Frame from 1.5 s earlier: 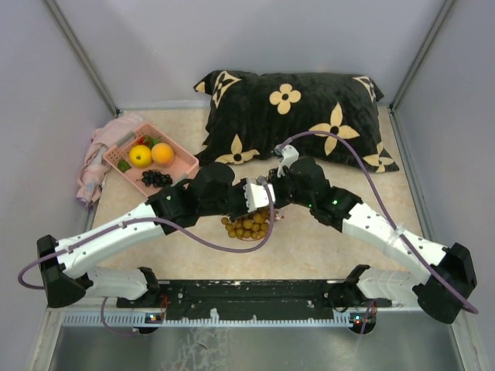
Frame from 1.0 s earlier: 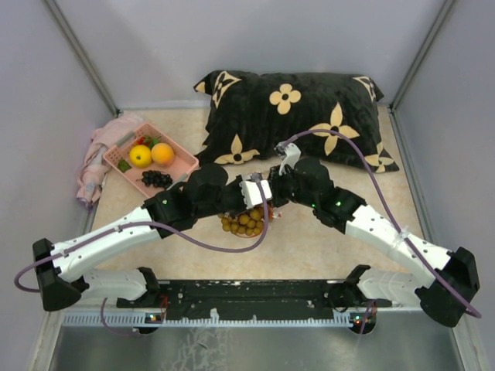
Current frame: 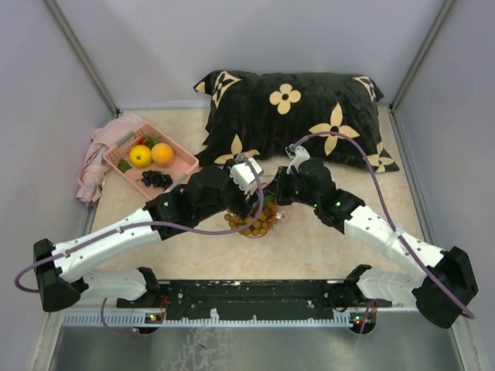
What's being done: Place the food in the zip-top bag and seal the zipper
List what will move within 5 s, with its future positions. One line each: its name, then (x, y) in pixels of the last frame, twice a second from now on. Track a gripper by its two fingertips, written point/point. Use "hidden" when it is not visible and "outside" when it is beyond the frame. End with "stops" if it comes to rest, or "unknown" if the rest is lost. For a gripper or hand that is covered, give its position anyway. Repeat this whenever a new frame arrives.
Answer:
clear zip-top bag with orange zipper: (261, 208) (261, 206) (261, 204) (261, 203) (261, 203) (258, 202) (258, 200) (259, 197) (260, 202) (269, 202) (270, 202)
yellow-brown longan bunch with leaves: (252, 218) (252, 216) (252, 214) (253, 214) (253, 214) (253, 212) (252, 209) stops
small red-orange fruit: hidden hidden (264, 191) (264, 191) (263, 192) (262, 193) hidden hidden hidden (281, 202) (281, 202)
robot's left gripper: (246, 181)/(262, 199) (224, 177)/(247, 190) (212, 221)/(233, 224) (224, 223)/(244, 224) (237, 216)/(245, 217) (237, 209)/(245, 211) (241, 209)/(248, 211) (237, 207)/(246, 209) (220, 195)/(238, 198) (211, 215)/(228, 214) (220, 225)/(231, 223)

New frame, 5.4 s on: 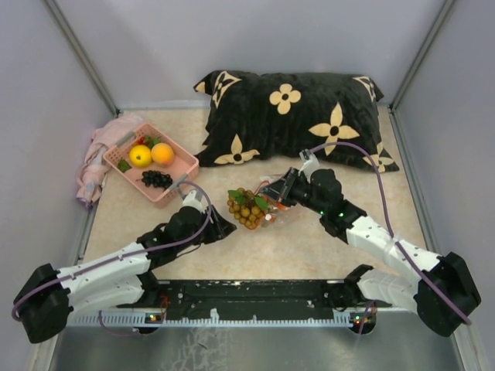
clear zip-top bag with orange zipper: (270, 202) (270, 201) (269, 201) (269, 201) (270, 201) (269, 199) (269, 197) (269, 196) (269, 196) (264, 198) (259, 201)
yellow-brown longan bunch with leaves: (247, 207) (247, 207) (247, 206) (247, 206) (247, 207) (246, 206) (244, 206) (246, 208) (247, 209) (250, 204) (254, 199)
robot's left gripper: (226, 229)/(235, 226) (232, 229)/(242, 226) (234, 227)/(243, 223) (236, 227)/(244, 222) (237, 230)/(245, 223) (241, 231)/(248, 223) (237, 229)/(244, 221) (241, 230)/(247, 223) (250, 223)/(250, 223) (238, 212)/(238, 212) (232, 203)/(232, 203)
robot's right gripper: (260, 189)/(261, 189) (260, 189)/(260, 189) (259, 189)/(259, 189) (258, 191)/(259, 191) (258, 192)/(258, 192) (256, 192)/(256, 192) (254, 190)/(254, 190) (252, 190)/(252, 191) (251, 190)/(251, 190) (261, 195)/(261, 196) (277, 201)/(279, 201)

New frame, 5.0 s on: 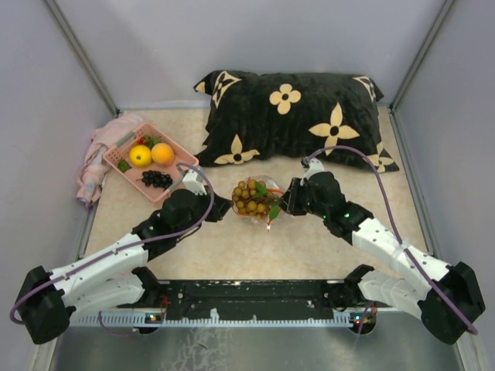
clear zip-top bag with orange zipper: (259, 201) (258, 199) (258, 197) (267, 194) (277, 192) (280, 192) (283, 193) (282, 192) stops
yellow-brown longan bunch with leaves: (254, 199) (254, 200) (254, 201) (264, 199) (275, 199) (279, 199) (282, 200) stops
small red-orange fruit: hidden hidden (250, 192) (260, 190) (270, 189) (274, 189) stops
robot's left gripper: (232, 202)/(232, 202) (235, 201)/(235, 201) (233, 197)/(233, 197) (233, 179)/(233, 179) (236, 187)/(236, 187) (218, 172)/(229, 174) (182, 158)/(204, 157) (153, 167)/(176, 160) (151, 183)/(170, 168) (158, 181)/(168, 174) (164, 179)/(164, 179)
robot's right gripper: (277, 201)/(280, 201) (280, 192)/(287, 191) (277, 188)/(277, 188) (281, 174)/(282, 174) (295, 181)/(295, 180) (292, 174)/(292, 174) (291, 169)/(292, 168) (290, 168)/(291, 168) (289, 171)/(290, 171) stops

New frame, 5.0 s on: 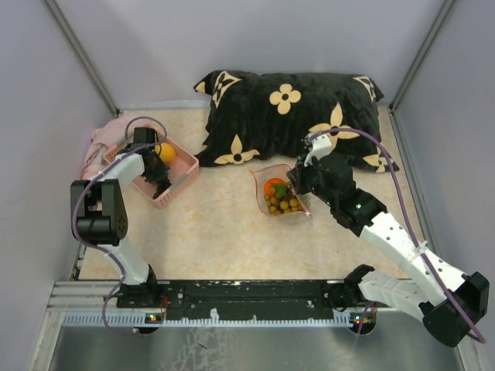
clear zip-top bag with orange zipper: (279, 191) (279, 191) (279, 191) (279, 192) (278, 192) (275, 193) (271, 195) stops
black grape bunch: (160, 183) (162, 176) (182, 163) (224, 174) (256, 197) (263, 197) (263, 189) (261, 189) (260, 190) (262, 193) (261, 199)
robot's left gripper: (164, 179)/(164, 179) (163, 168)/(163, 168) (187, 163)/(187, 163) (231, 174)/(231, 174) (262, 203)/(262, 203) (268, 200)/(268, 200) (265, 184)/(265, 184) (265, 184)/(265, 184) (259, 188)/(261, 187) (260, 187)/(272, 185) (241, 177)/(264, 177)
robot's right gripper: (288, 172)/(289, 172) (288, 173)/(288, 173) (287, 174)/(287, 174) (285, 174)/(286, 174) (283, 173)/(284, 173) (281, 174)/(281, 174) (276, 177)/(276, 177) (274, 178)/(274, 178) (275, 179)/(275, 179) (276, 178)/(276, 178) (279, 177)/(280, 177)

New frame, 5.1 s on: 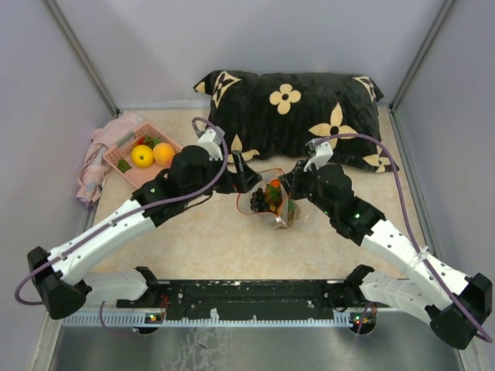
orange peach with leaf: (164, 153) (164, 153) (164, 153) (164, 154) (165, 155) (164, 157) (160, 159) (161, 162) (183, 171) (213, 189) (246, 200)
yellow lemon: (142, 156) (142, 156) (142, 156) hidden hidden (142, 160) hidden hidden hidden (151, 172) (148, 178)
robot's left gripper: (237, 176)/(260, 176) (204, 176)/(230, 179) (163, 176)/(189, 171) (148, 176)/(168, 161) (153, 164)/(168, 147) (155, 163)/(170, 148) (154, 164)/(169, 151) (155, 167)/(170, 153) (176, 167)/(193, 158) (212, 187)/(228, 187) (247, 198)/(260, 205)

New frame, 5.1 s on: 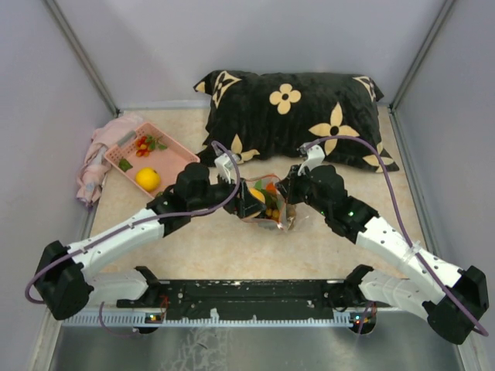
clear zip-top bag with orange zipper: (269, 203) (273, 205) (277, 206) (279, 207) (276, 206) (273, 206) (268, 206) stops
yellow-brown longan bunch with leaves: (278, 213) (281, 215) (284, 217) (285, 218) (284, 218) (282, 219) (279, 222) (278, 223) (276, 223) (274, 223) (272, 222)
small red-orange fruit: (270, 192) hidden hidden hidden hidden hidden hidden hidden (268, 195) (263, 194) (258, 193)
black grape bunch: (258, 208) (263, 211) (268, 214) (271, 216) (268, 216) (265, 217) (262, 220) (260, 221) (260, 222) (258, 217) (255, 209)
orange peach with leaf: (253, 202) (256, 197) (258, 192) (262, 191) (261, 187) (260, 191) (260, 200) (259, 204) (257, 205) (263, 206) (272, 206)
robot's left gripper: (253, 198)/(266, 207) (260, 192)/(275, 204) (251, 188)/(269, 199) (256, 193)/(276, 199) (254, 186)/(275, 186) (251, 189)/(274, 189) (240, 192)/(264, 193) (216, 193)/(239, 194) (228, 205)/(228, 205) (240, 190)/(240, 190) (239, 193)/(239, 193)
robot's right gripper: (276, 184)/(277, 184) (274, 186)/(275, 185) (273, 184)/(273, 184) (272, 184)/(272, 184) (269, 184)/(269, 184) (268, 184)/(268, 183) (269, 184)/(269, 184) (269, 184)/(269, 184) (269, 185)/(270, 185) (288, 180)/(289, 180) (296, 178)/(296, 177)

